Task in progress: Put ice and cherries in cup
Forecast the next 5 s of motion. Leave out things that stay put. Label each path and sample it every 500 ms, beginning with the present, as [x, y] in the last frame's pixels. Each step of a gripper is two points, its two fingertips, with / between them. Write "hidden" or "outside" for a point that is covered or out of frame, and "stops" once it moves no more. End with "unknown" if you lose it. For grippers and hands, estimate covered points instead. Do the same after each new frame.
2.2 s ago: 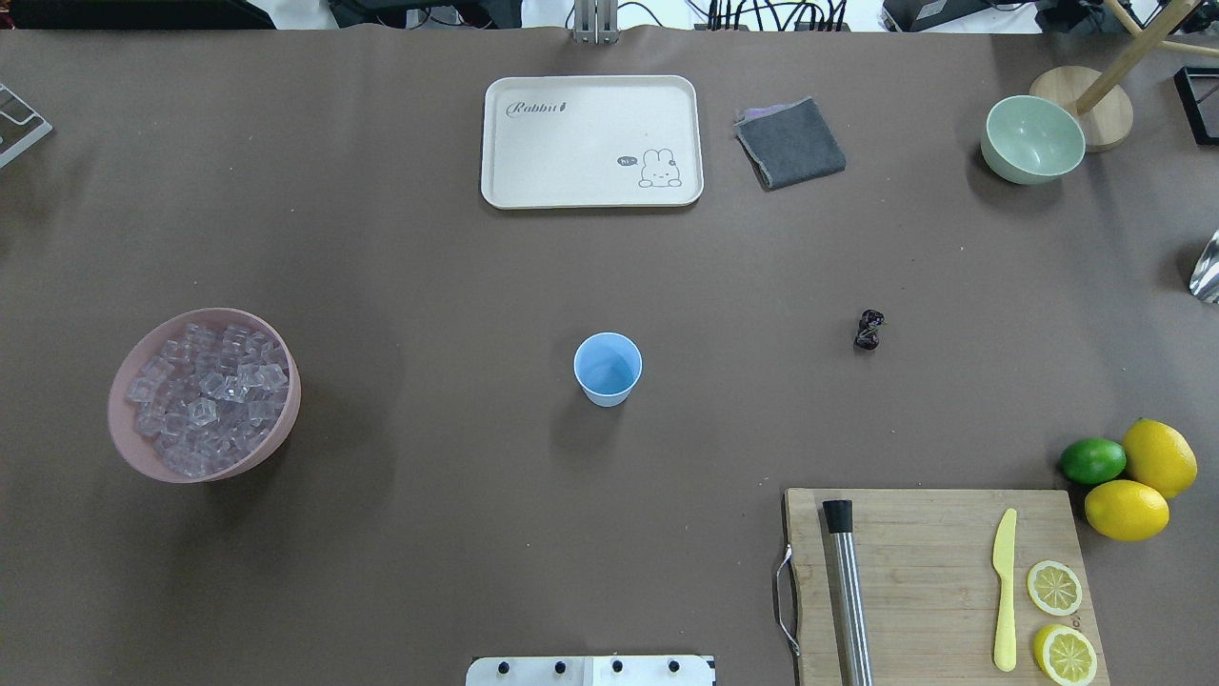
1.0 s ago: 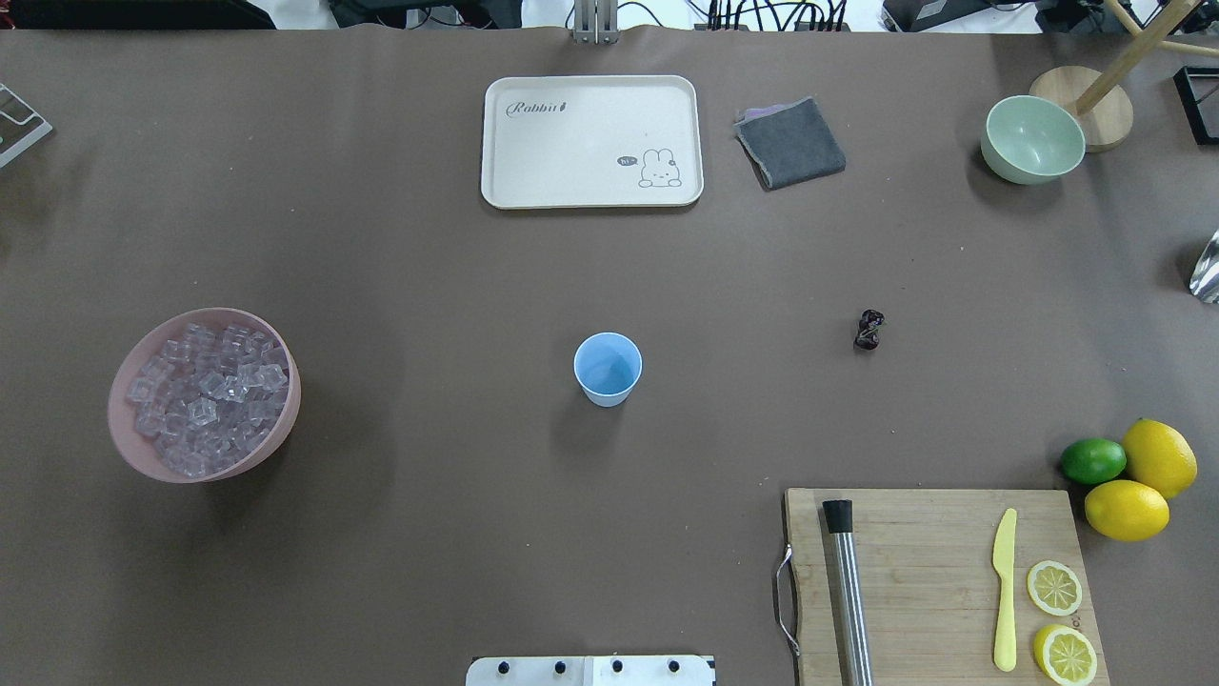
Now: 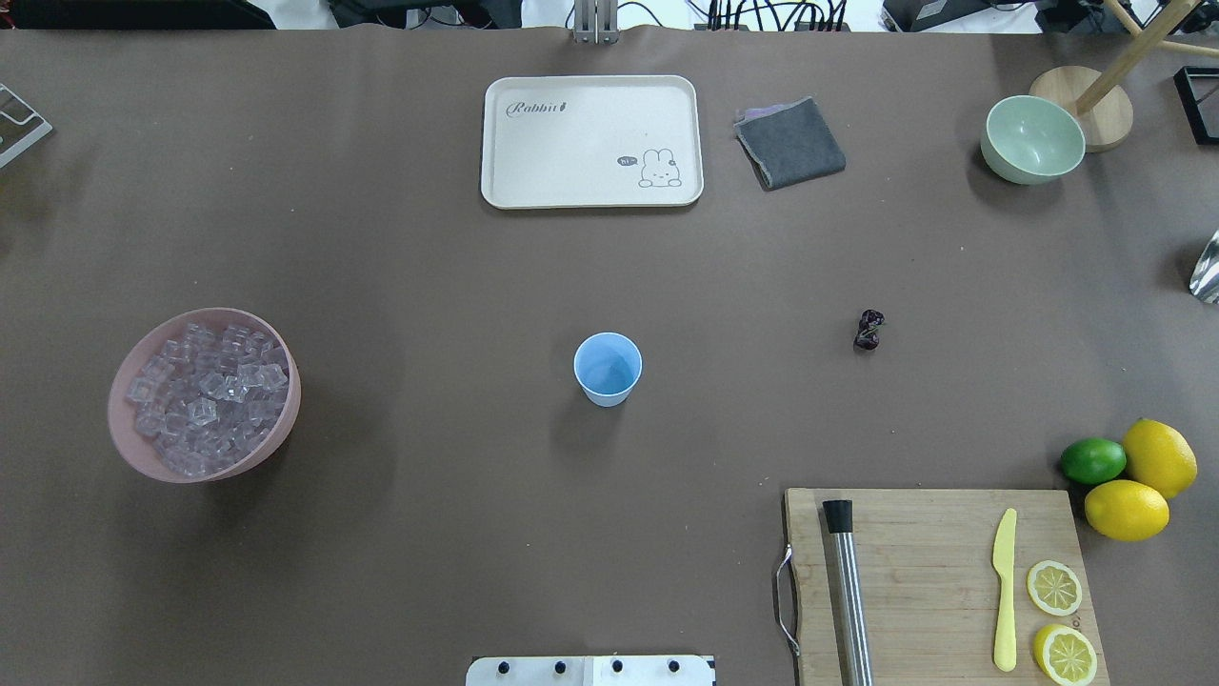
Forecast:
robot's left gripper: outside outside outside [10, 320]/[75, 340] [123, 332]/[185, 355] [159, 363]/[217, 388] [172, 390]/[220, 411] [175, 398]/[219, 419] [179, 398]/[219, 416] [180, 399]/[219, 417] [185, 406]/[218, 421]

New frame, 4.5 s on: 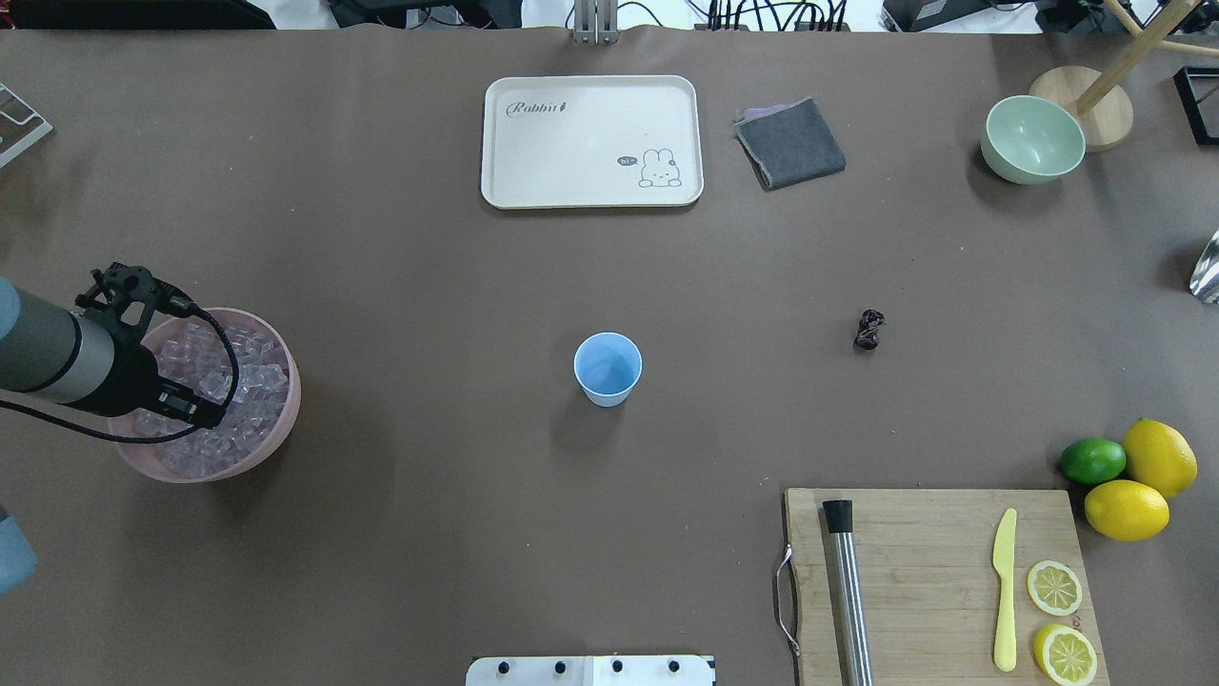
clear ice cube: [204, 412] [211, 417] [211, 410] [237, 392] [372, 337] [572, 339] [618, 355] [610, 373] stops
robot's left gripper: [180, 399]/[219, 417] [185, 406]/[218, 421] [196, 411]/[213, 419] [209, 391]/[226, 398] [360, 343]/[379, 345] [539, 350]/[560, 350] [595, 363]/[615, 362] [580, 355]/[638, 353] [474, 324]/[536, 324] [282, 321]/[342, 340] [191, 345]/[252, 376]

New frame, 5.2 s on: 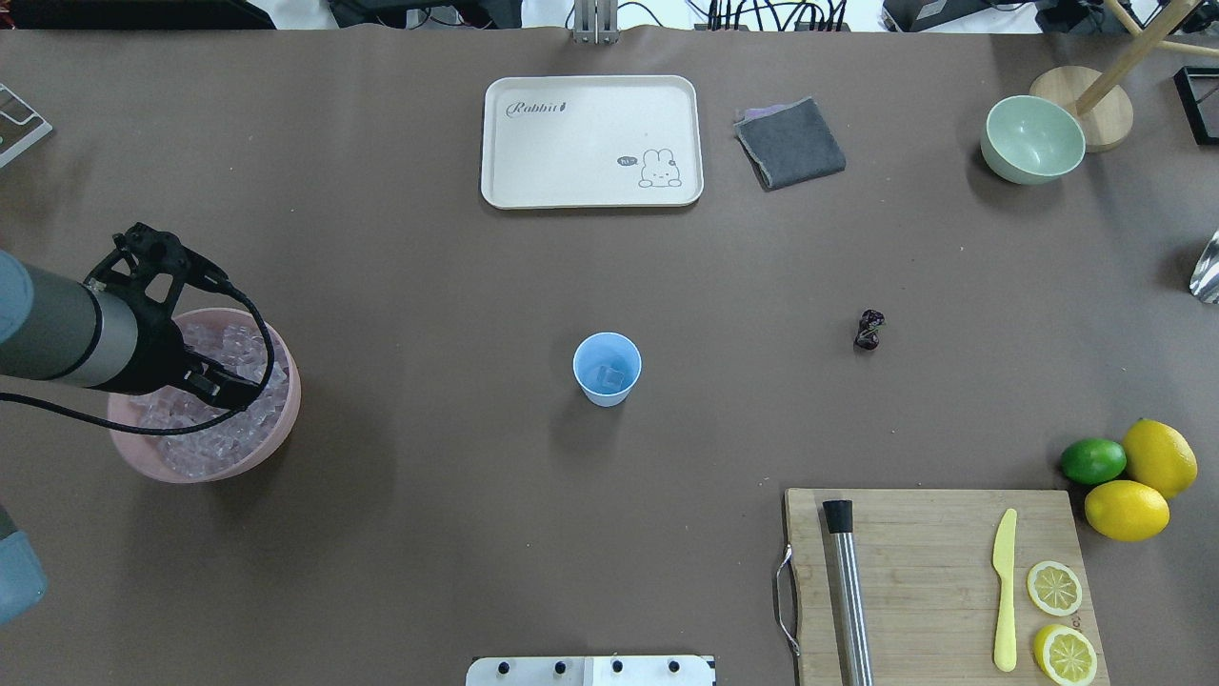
clear ice cube: [267, 379] [267, 379] [267, 379] [267, 380] [270, 385] [263, 387] [275, 383] [317, 367] [359, 351] [421, 350] [497, 358]
robot's left gripper: [192, 355]/[251, 389] [214, 363]/[269, 403] [218, 356]/[267, 401] [228, 347]/[273, 392] [238, 344]/[281, 388] [238, 349]/[274, 385] [244, 360]/[262, 378] [225, 361]/[243, 379] [283, 341]/[305, 355] [464, 350]/[490, 359] [569, 346]/[596, 353]

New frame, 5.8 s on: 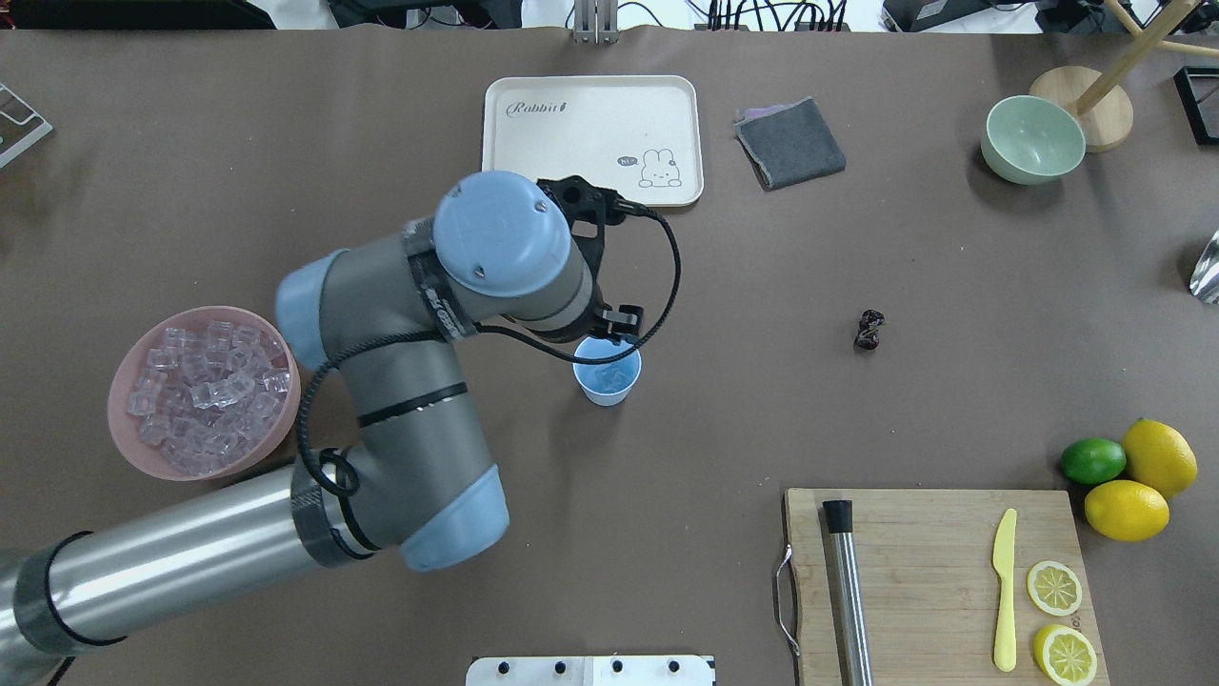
clear ice cube: [240, 389] [240, 389] [240, 389] [240, 389] [242, 391] [249, 396] [255, 399] [268, 388] [282, 376] [364, 367] [496, 358]
robot's left gripper: [552, 325]/[613, 337] [361, 284]/[421, 311] [213, 304]/[263, 343] [205, 332]/[249, 370] [214, 350]/[254, 384] [222, 362]/[260, 393] [224, 371]/[258, 397] [226, 380]/[243, 394] [238, 370]/[256, 383] [380, 340]/[401, 349] [538, 351]/[561, 356]
robot's right gripper: outside outside outside outside outside outside outside outside outside outside [1094, 313]/[1162, 292]

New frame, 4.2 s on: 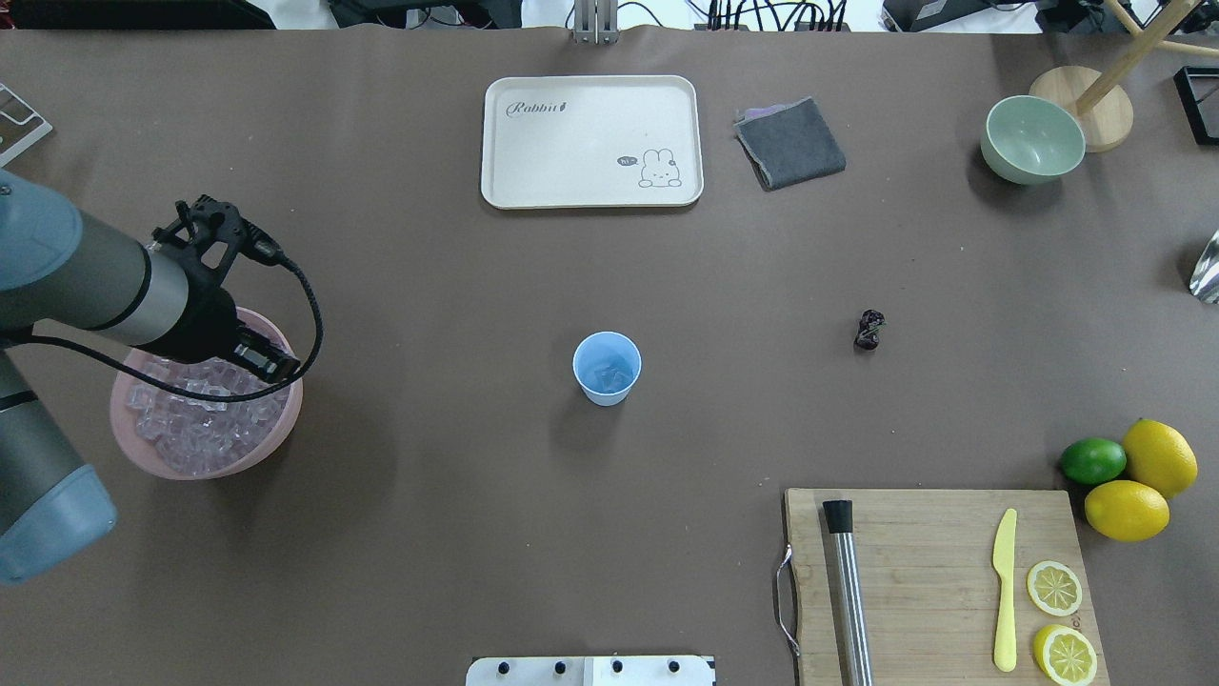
clear ice cube: [288, 372] [420, 363] [552, 355] [621, 349] [607, 366] stops
robot's left gripper: [279, 354]/[297, 366] [457, 347]/[479, 354] [569, 348]/[593, 352] [593, 343]/[617, 347] [564, 338]/[630, 347] [531, 337]/[600, 347] [519, 334]/[588, 343] stops
robot's right gripper: outside [1180, 318]/outside [1023, 313]/[1093, 293] [943, 321]/[1009, 299] [905, 330]/[960, 310] [888, 335]/[917, 324] [874, 332]/[904, 321] [867, 328]/[894, 318] stops

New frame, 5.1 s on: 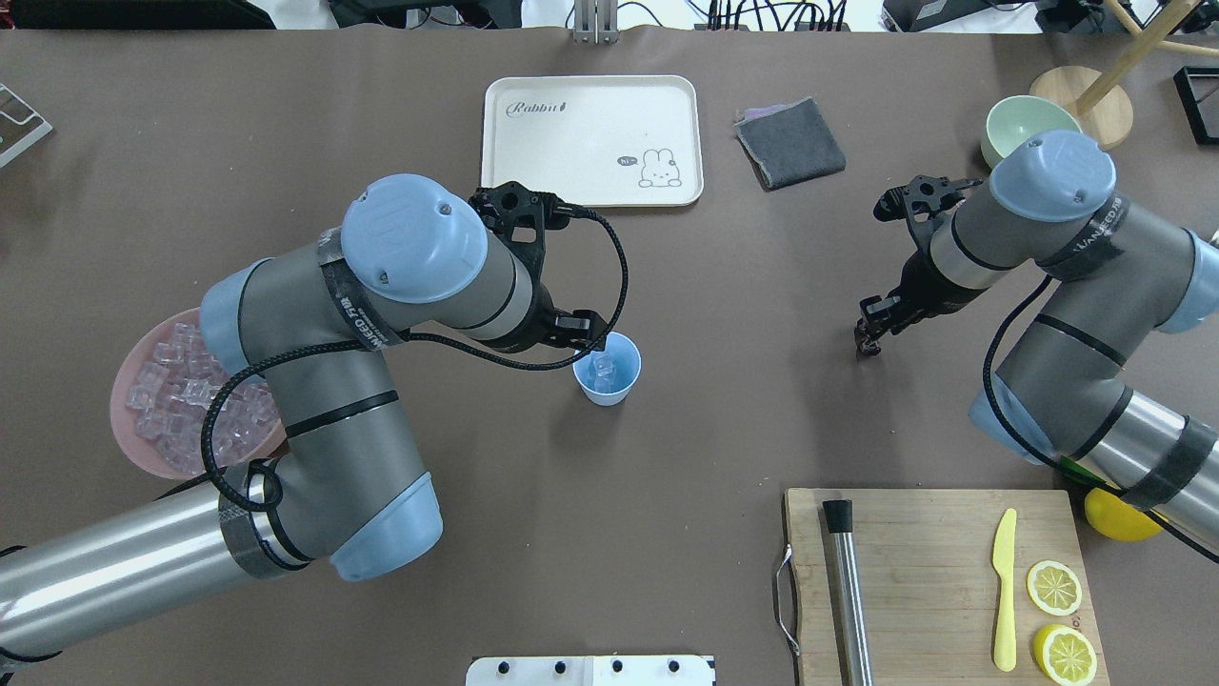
pair of dark cherries: [867, 341] [861, 343] [809, 310] [692, 302] [639, 336] [613, 353] [614, 358] stops
robot's left gripper: [516, 336]/[585, 345] [517, 331]/[585, 340] [461, 300]/[530, 317] [295, 255]/[357, 285] [237, 248]/[296, 281] [227, 253]/[286, 287] [226, 254]/[285, 288] [190, 235]/[253, 264] [38, 196]/[113, 225] outside outside
robot's right gripper: [869, 333]/[889, 327] [869, 335]/[871, 334] [813, 298]/[815, 298] [693, 286]/[695, 286] [624, 326]/[626, 326] [603, 342]/[605, 342] [597, 333]/[616, 332] [641, 292]/[716, 292] [899, 241]/[971, 225] [1140, 240]/[1203, 214] outside

